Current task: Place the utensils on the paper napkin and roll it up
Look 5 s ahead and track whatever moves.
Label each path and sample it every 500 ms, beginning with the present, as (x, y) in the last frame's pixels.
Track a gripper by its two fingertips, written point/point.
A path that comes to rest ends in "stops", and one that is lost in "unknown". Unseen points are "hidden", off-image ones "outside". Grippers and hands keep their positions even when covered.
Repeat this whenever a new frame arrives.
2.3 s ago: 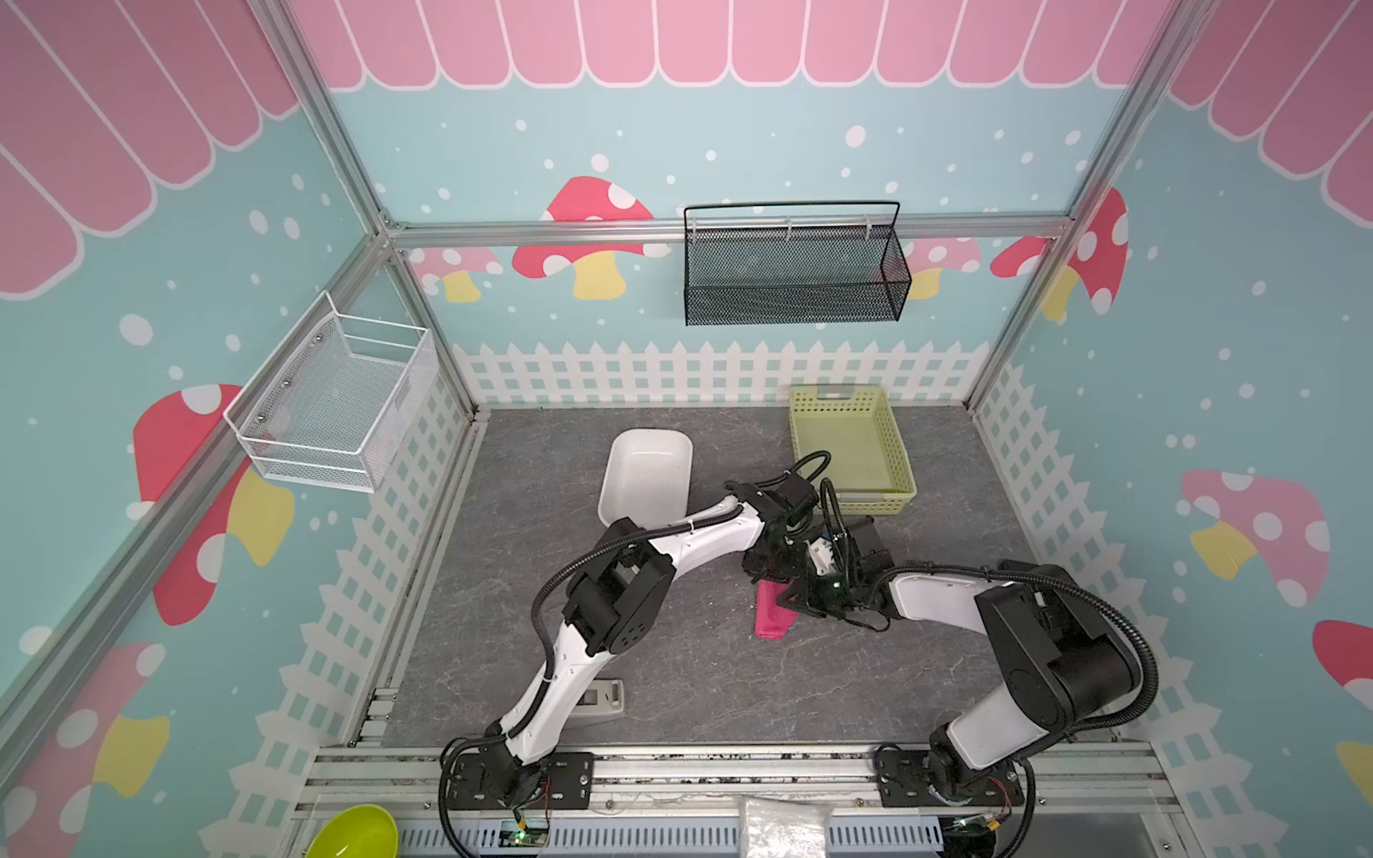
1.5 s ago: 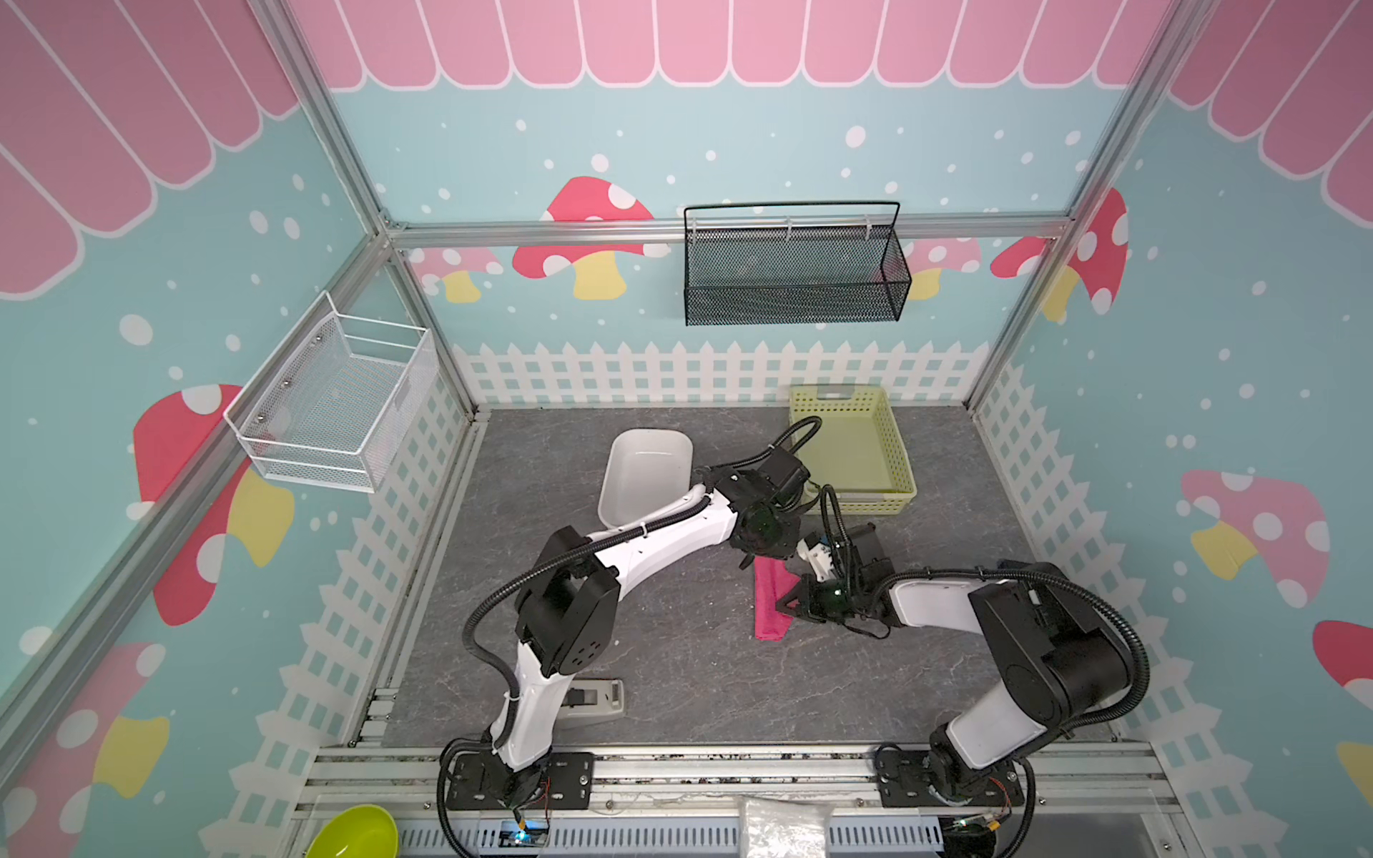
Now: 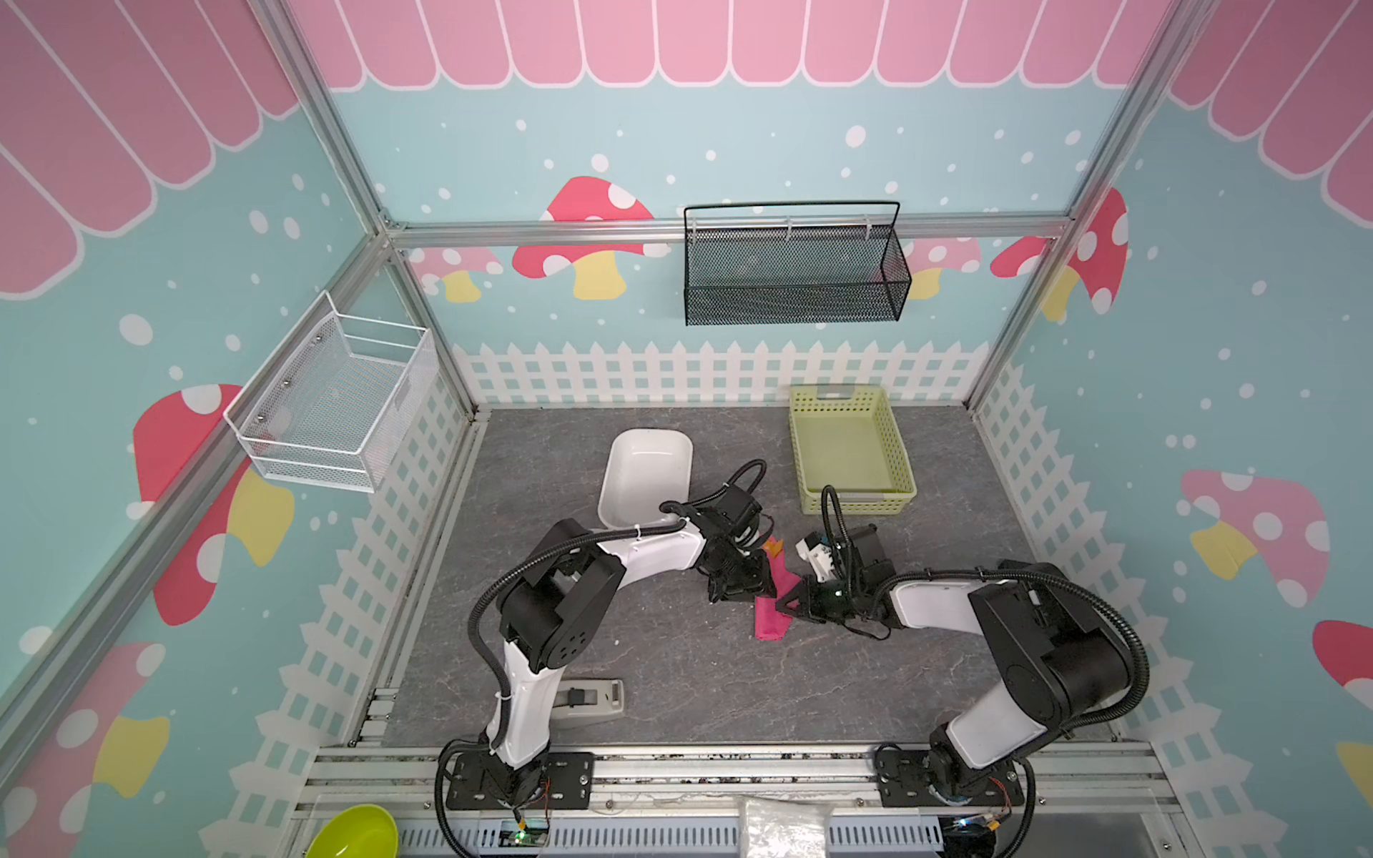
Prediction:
pink napkin roll with utensils: (772, 592) (774, 592) (774, 588) (773, 582) (772, 577) (775, 572) (778, 570) (778, 567) (777, 562) (808, 502) (839, 442)
robot's left gripper: (754, 599)/(775, 596) (758, 600)/(776, 597) (763, 600)/(774, 598) (765, 596)/(769, 595) (760, 585)/(763, 584) (766, 580)/(768, 578) (769, 580)/(770, 579) (770, 577)/(772, 576) (767, 571)/(769, 569) (775, 504)/(785, 500) (779, 427)/(798, 448)
robot's right gripper: (778, 608)/(778, 608) (778, 608)/(778, 608) (778, 609)/(779, 610) (787, 612)/(789, 613) (786, 598)/(802, 607) (778, 595)/(794, 610) (776, 592)/(785, 611) (775, 592)/(778, 602) (776, 592)/(777, 594) (790, 530)/(790, 530) (825, 485)/(825, 483)

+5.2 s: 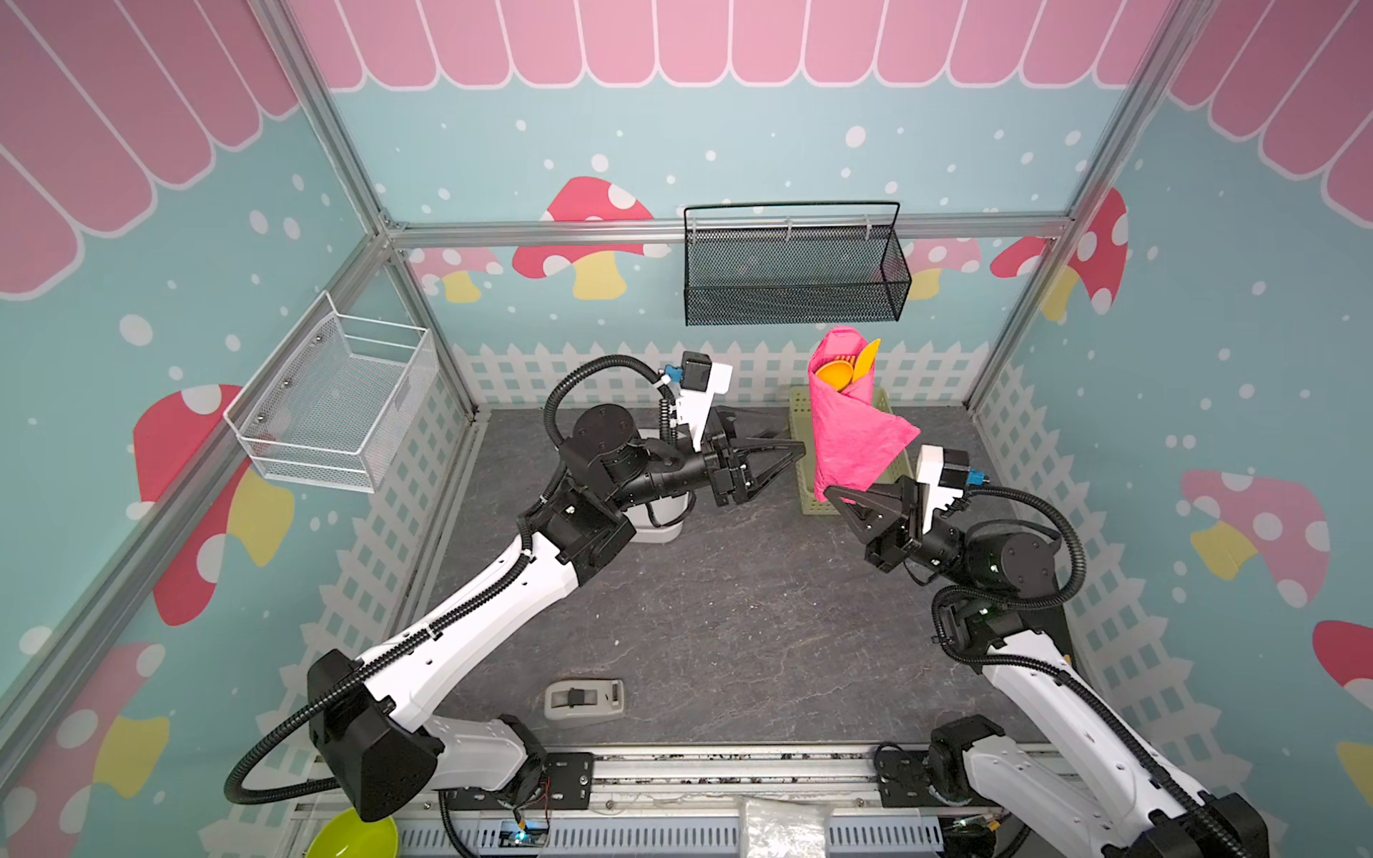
pink napkin roll with utensils: (852, 418) (854, 435) (850, 442) (853, 439) (853, 435) (853, 434) (852, 439) (846, 440) (840, 441) (829, 435) (814, 425)
robot's left gripper: (788, 424)/(804, 449) (812, 437)/(825, 469) (823, 440)/(835, 471) (835, 438)/(848, 467) (845, 429)/(855, 453) (852, 434)/(856, 445) (852, 440)/(854, 447) (846, 439)/(849, 445) (843, 443)/(845, 447) (835, 437)/(837, 440) (805, 414)/(808, 415)
robot's right gripper: (829, 486)/(829, 483) (830, 503)/(830, 500) (826, 510)/(825, 507) (825, 509)/(824, 506) (823, 506)/(823, 503) (825, 504)/(825, 502) (839, 503)/(841, 475) (862, 471)/(866, 459) (871, 458)/(872, 457) (865, 443)/(870, 437) (853, 459)/(866, 444)

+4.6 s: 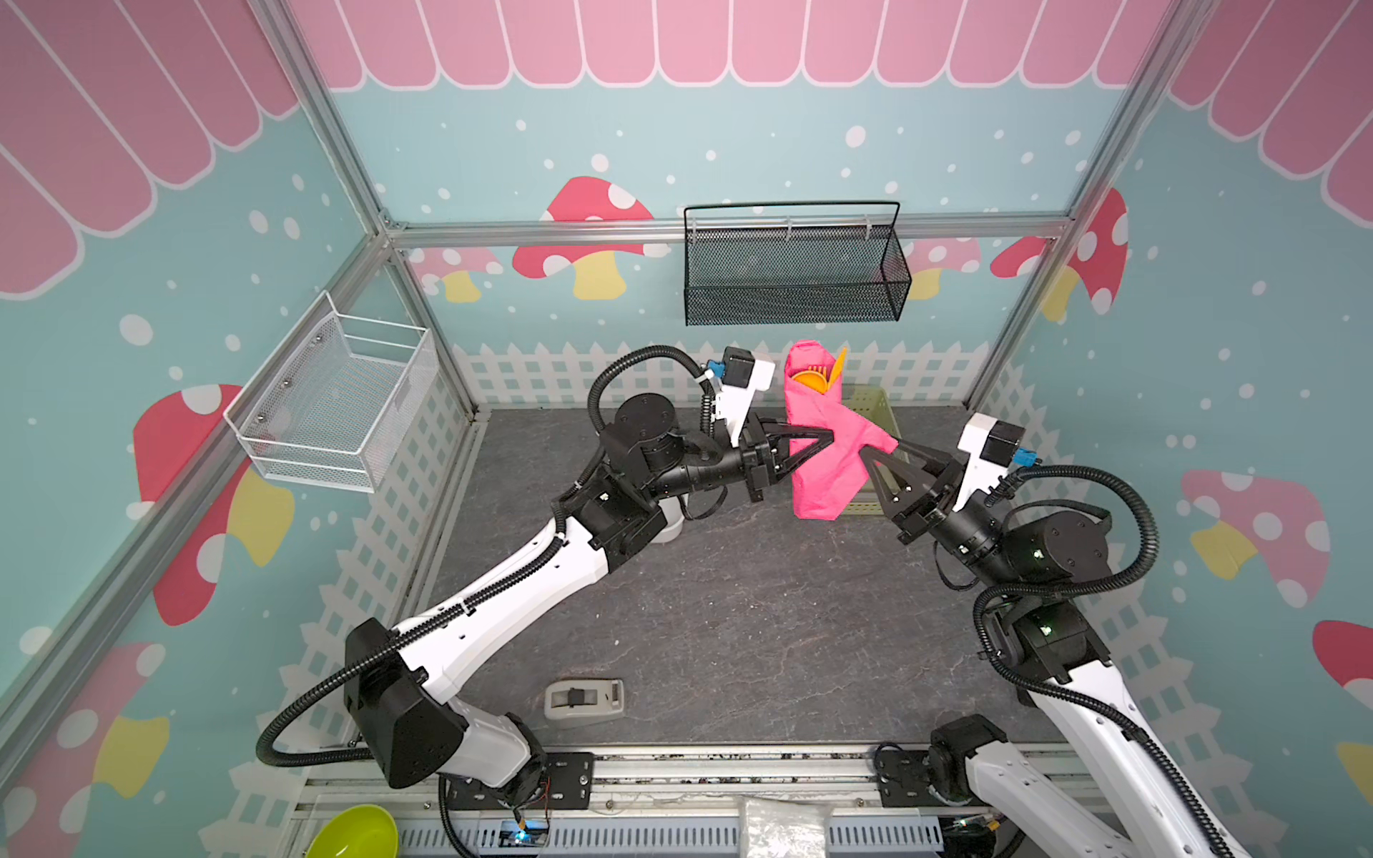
robot's right gripper: (864, 446)/(875, 435) (843, 461)/(855, 446) (829, 466)/(838, 450) (828, 468)/(837, 450) (820, 474)/(827, 455) (823, 474)/(830, 452) (839, 464)/(849, 440) (826, 474)/(833, 449) (824, 487)/(827, 463) (827, 498)/(828, 471) (839, 491)/(848, 464)

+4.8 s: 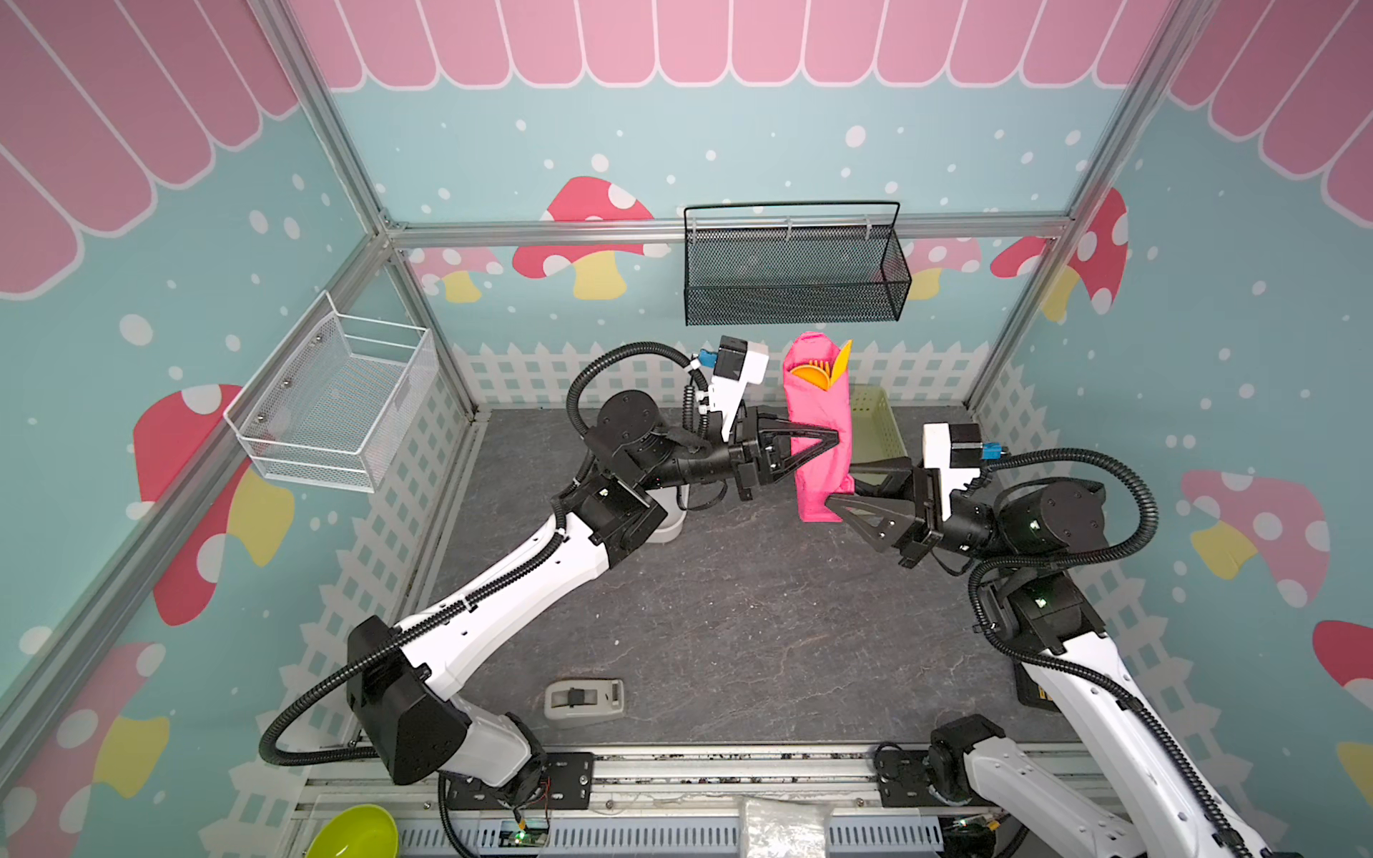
robot's left gripper: (836, 434)/(837, 437) (817, 423)/(819, 426) (812, 423)/(814, 426) (820, 429)/(822, 433) (828, 431)/(830, 434) (839, 436)/(840, 439) (840, 435)/(841, 439) (830, 424)/(835, 440) (820, 430)/(828, 464) (864, 450)/(858, 486) (871, 465)/(865, 484)
robot's right gripper: (828, 496)/(830, 470) (866, 466)/(882, 447) (846, 477)/(854, 456) (826, 479)/(834, 454) (824, 484)/(829, 458) (825, 483)/(828, 459) (823, 480)/(825, 463) (826, 472)/(826, 468) (835, 478)/(835, 475) stops

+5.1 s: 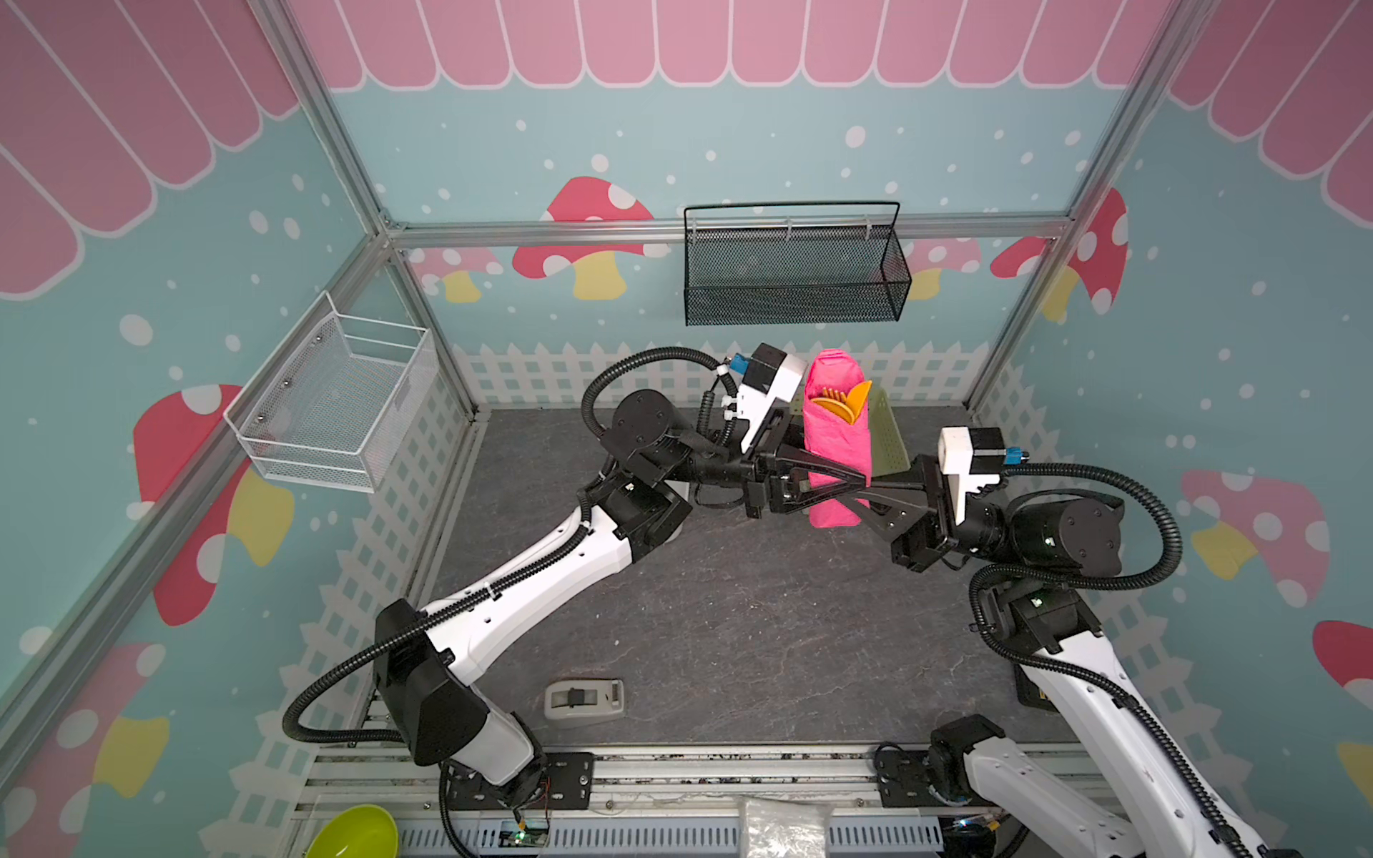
pink napkin roll with utensils: (837, 438) (835, 435) (832, 433) (828, 439) (826, 441) (825, 437) (819, 431) (809, 422) (807, 417) (798, 432) (797, 443)
robot's left gripper: (870, 465)/(865, 484) (851, 457)/(850, 470) (842, 452)/(842, 457) (835, 457)/(836, 461) (834, 455)/(835, 459) (833, 452)/(834, 457) (824, 440)/(830, 457) (747, 419)/(765, 435) (700, 432)/(720, 443) (746, 430)/(764, 441) (804, 436)/(816, 455)
robot's right gripper: (837, 486)/(837, 482) (837, 483)/(837, 480) (835, 483)/(835, 475) (837, 483)/(839, 456) (832, 472)/(832, 460) (830, 465)/(830, 463) (828, 463)/(828, 461) (815, 450)/(816, 448) (818, 424)/(818, 423) (807, 448)/(807, 447) (808, 464)/(808, 463)

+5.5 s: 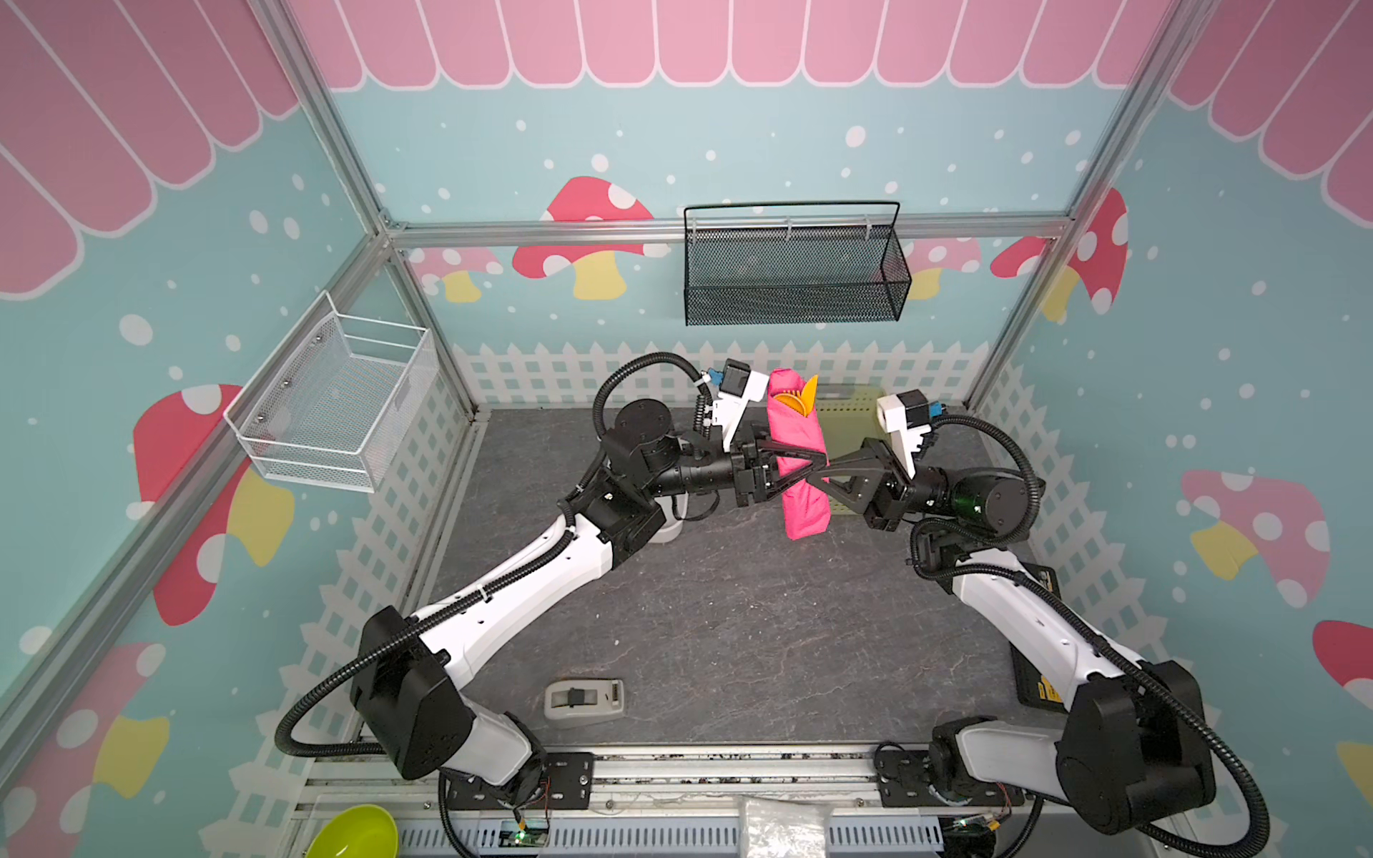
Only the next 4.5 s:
pink napkin roll with utensils: (798, 453) (796, 451) (793, 449) (798, 435) (813, 403) (841, 395) (830, 427) (815, 449) stops
robot's left gripper: (818, 447)/(824, 460) (818, 452)/(820, 455) (813, 447)/(816, 451) (796, 433)/(809, 448) (711, 444)/(731, 453) (703, 456)/(724, 465) (699, 463)/(720, 472) stops
robot's right gripper: (809, 472)/(808, 471) (808, 477)/(805, 471) (810, 494)/(807, 485) (805, 486)/(805, 485) (826, 443)/(827, 442) (846, 419)/(846, 419) (833, 439)/(834, 440) (816, 461)/(816, 461) stops

